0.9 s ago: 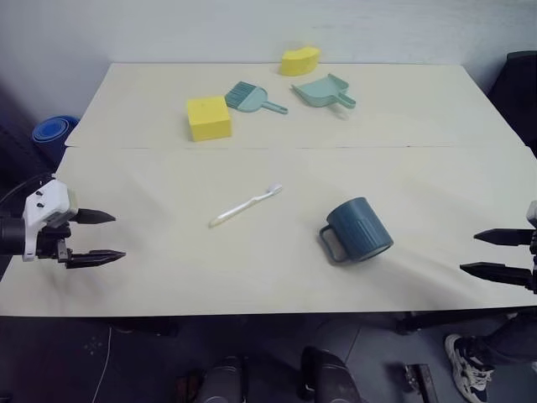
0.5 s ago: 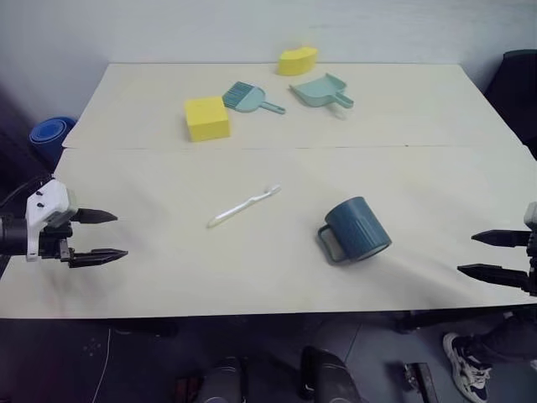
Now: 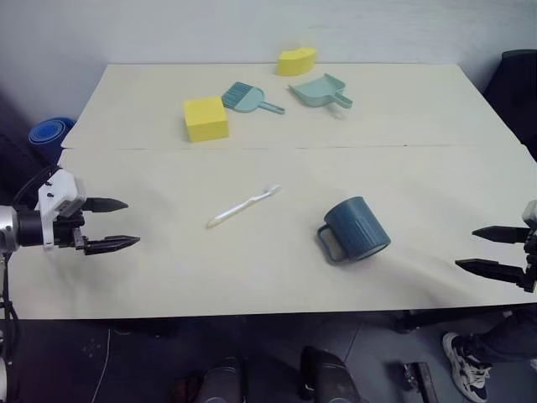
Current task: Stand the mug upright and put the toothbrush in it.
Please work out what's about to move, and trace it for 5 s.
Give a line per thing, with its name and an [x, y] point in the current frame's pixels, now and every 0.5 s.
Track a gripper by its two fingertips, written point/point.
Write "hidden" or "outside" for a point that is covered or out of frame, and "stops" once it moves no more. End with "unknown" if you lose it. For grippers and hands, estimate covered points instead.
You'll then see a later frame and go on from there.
dark blue mug: [356, 230] [356, 230] [356, 230] [345, 212] [325, 186] [296, 169] [295, 189] [306, 185] [319, 185] stops
left gripper: [129, 206]/[141, 239] [182, 212]/[180, 252] [234, 218]/[220, 264] [238, 209]/[227, 255] [221, 191]/[221, 233] [204, 170]/[214, 211] [215, 178]/[222, 222] [224, 178]/[231, 217] [238, 181]/[250, 211] [254, 191]/[261, 210] [257, 196]/[261, 205]
right gripper: [472, 233]/[454, 262] [412, 229]/[394, 250] [353, 225]/[335, 238] [329, 209]/[313, 217] [307, 186]/[295, 191] [276, 170]/[268, 173] [269, 198]/[254, 204] [293, 213]/[267, 233] [392, 226]/[368, 264] [400, 202]/[382, 257] [403, 194]/[386, 252]

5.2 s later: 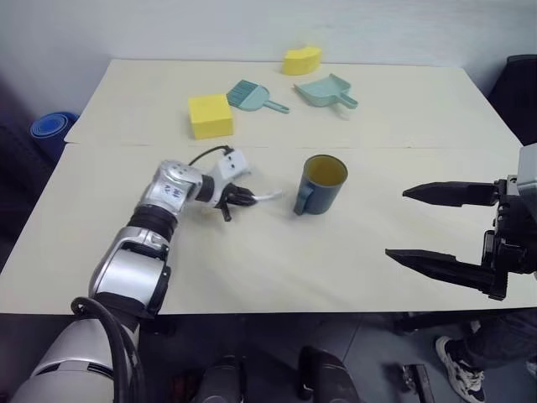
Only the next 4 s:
dark blue mug: [321, 185] [327, 185] [333, 186] [333, 186] [334, 186] [336, 186] [337, 186] [335, 186] [332, 185]
white toothbrush: [243, 201] [287, 141] [349, 92] [360, 112] [361, 126] [361, 123] [360, 121] [353, 135] [344, 149]
left gripper: [255, 196]/[258, 201] [297, 132]/[302, 135] [357, 78]/[363, 80] [367, 98]/[373, 101] [368, 112]/[374, 116] [367, 110]/[373, 113] [367, 107]/[373, 110] [306, 125]/[311, 142] [232, 144]/[233, 178]
right gripper: [402, 195]/[385, 250] [428, 176]/[403, 224] [452, 161]/[418, 203] [462, 177]/[425, 218] [470, 182]/[430, 218] [467, 186]/[427, 222] [464, 191]/[425, 225] [461, 188]/[425, 219] [456, 186]/[423, 212]

